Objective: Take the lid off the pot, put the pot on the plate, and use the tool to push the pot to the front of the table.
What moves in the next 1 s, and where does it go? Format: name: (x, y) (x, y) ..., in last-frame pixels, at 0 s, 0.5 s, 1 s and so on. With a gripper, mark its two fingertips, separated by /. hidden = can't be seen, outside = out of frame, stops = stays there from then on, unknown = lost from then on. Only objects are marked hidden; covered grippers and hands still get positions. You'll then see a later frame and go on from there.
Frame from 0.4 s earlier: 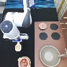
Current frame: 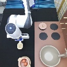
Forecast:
cream slotted spatula: (20, 43) (22, 42) (22, 42)
gripper: (20, 38)/(21, 38) (21, 37)/(22, 37) (18, 36)/(23, 36)

